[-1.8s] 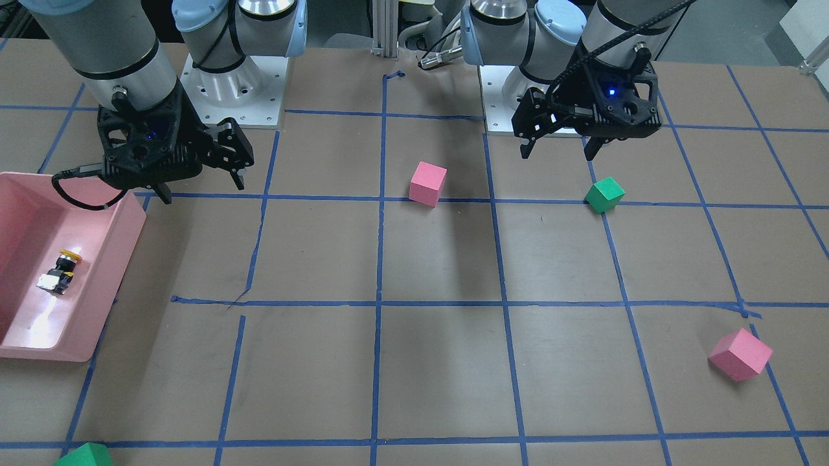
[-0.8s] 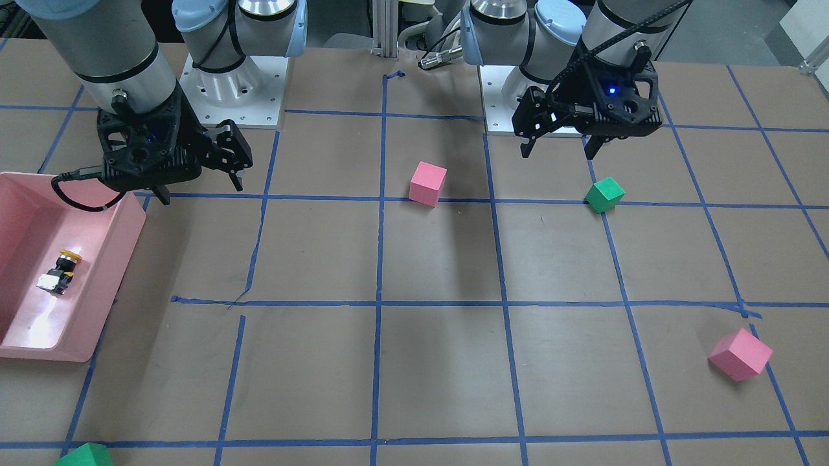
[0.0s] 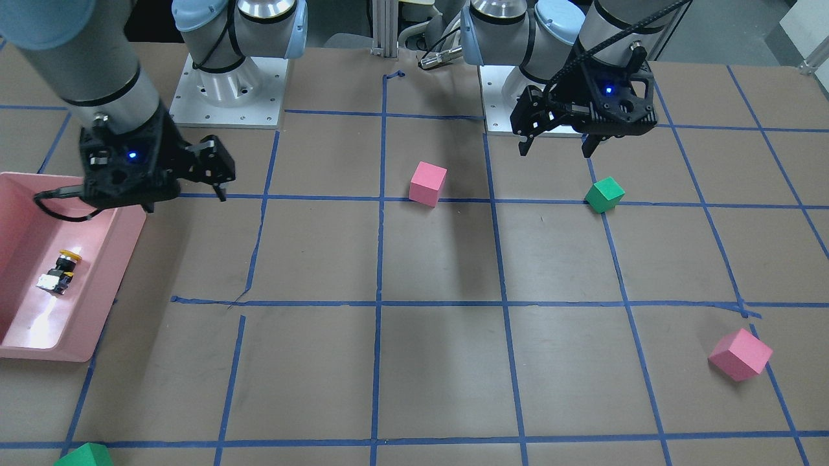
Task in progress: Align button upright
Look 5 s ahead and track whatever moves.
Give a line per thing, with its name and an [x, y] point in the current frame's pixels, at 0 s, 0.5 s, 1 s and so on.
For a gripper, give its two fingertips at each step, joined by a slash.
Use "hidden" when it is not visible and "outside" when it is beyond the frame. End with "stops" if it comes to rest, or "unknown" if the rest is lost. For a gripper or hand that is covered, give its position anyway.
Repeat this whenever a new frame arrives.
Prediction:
yellow-capped black push button: [58, 272] [58, 272] [58, 272] [58, 272] [58, 272] [55, 268] [50, 261] [81, 259] [175, 265] [260, 277] [333, 297]
robot's right gripper: [215, 200]/[149, 209] [120, 232]/[56, 237] [74, 264]/[13, 266] [62, 279]/[6, 280] [74, 283]/[23, 283] [89, 277]/[47, 277] [69, 274]/[47, 273] [55, 261]/[29, 261] [135, 259]/[104, 264] [308, 287]/[281, 296] [393, 318]/[371, 329]

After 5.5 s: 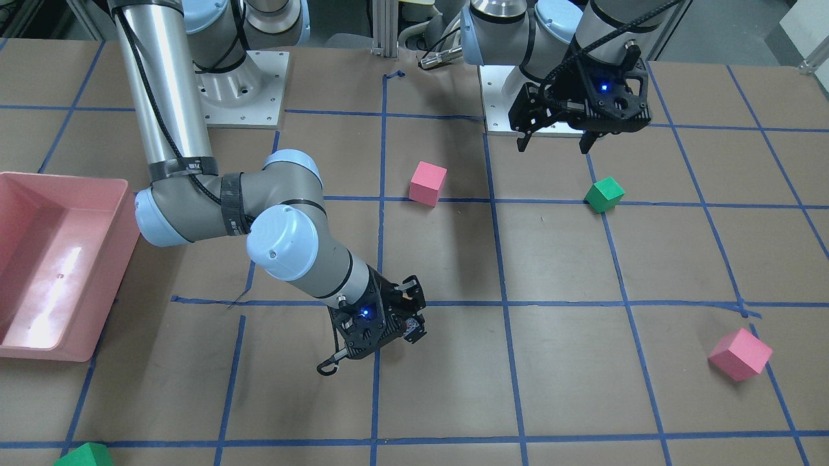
robot's left gripper: [580, 149]/[523, 149] [576, 151]/[520, 150] [572, 154]/[517, 154] [570, 157]/[515, 155] [570, 162]/[515, 161] [569, 162]/[514, 161] [568, 162]/[513, 161] [580, 167]/[522, 164] [583, 175]/[525, 172] [570, 200]/[515, 200] [503, 224]/[453, 233]
robot's right gripper: [420, 319]/[401, 330] [420, 317]/[402, 329] [418, 318]/[400, 331] [416, 314]/[399, 326] [414, 313]/[397, 323] [420, 310]/[387, 331] [405, 303]/[361, 330] [360, 274]/[312, 300] [277, 226]/[218, 242] [242, 210]/[176, 211] [252, 202]/[186, 202]

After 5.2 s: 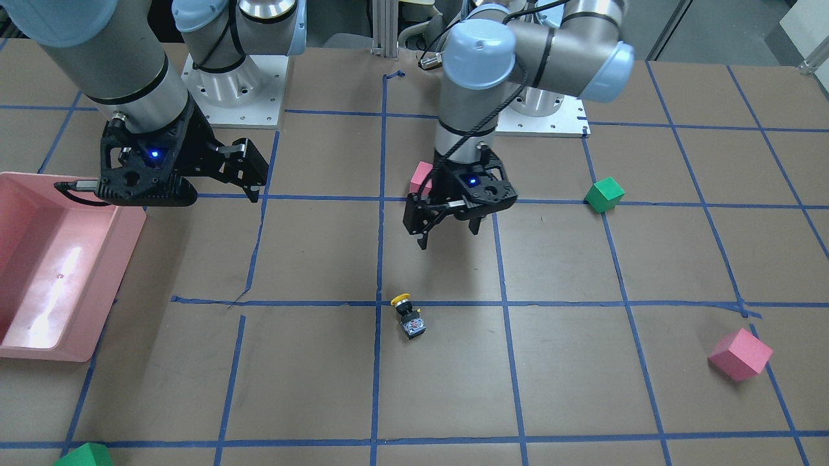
robot's left gripper: [476, 231]/[428, 245] [438, 255]/[395, 272] [425, 281]/[383, 296] [423, 294]/[381, 309] [417, 300]/[382, 310] [419, 295]/[384, 303] [418, 303]/[386, 310] [413, 309]/[387, 316] [409, 311]/[390, 316] [404, 318]/[384, 321] [405, 310]/[384, 314]
robot's right gripper: [254, 198]/[190, 198] [256, 198]/[193, 197] [255, 197]/[192, 195] [254, 189]/[191, 188] [249, 186]/[184, 183] [247, 186]/[183, 183] [243, 187]/[179, 184] [239, 189]/[173, 186] [241, 190]/[176, 189] [239, 198]/[173, 197] [236, 204]/[169, 203]

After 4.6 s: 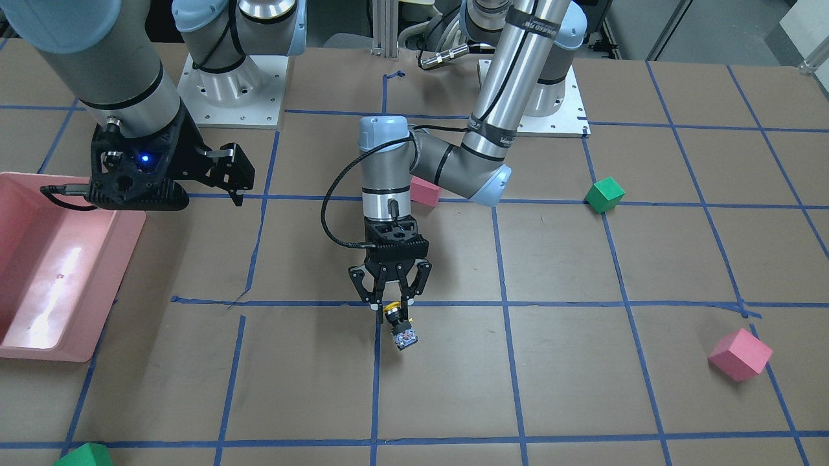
yellow-capped black push button: [400, 328] [394, 317] [388, 307] [385, 304] stops
robot's left gripper: [405, 318]/[384, 322] [402, 308]/[382, 312] [387, 292]/[368, 297] [382, 286]/[363, 292] [382, 286]/[363, 291] [406, 286]/[366, 300] [441, 258]/[394, 270] [526, 189]/[472, 189] [581, 148]/[521, 146] [608, 176]/[546, 175] [613, 182]/[550, 181]
robot's right gripper: [239, 200]/[172, 199] [235, 204]/[169, 203] [230, 213]/[162, 218] [227, 222]/[158, 226] [227, 223]/[159, 226] [228, 221]/[160, 221] [224, 219]/[156, 219] [224, 219]/[156, 220] [227, 219]/[160, 219] stops

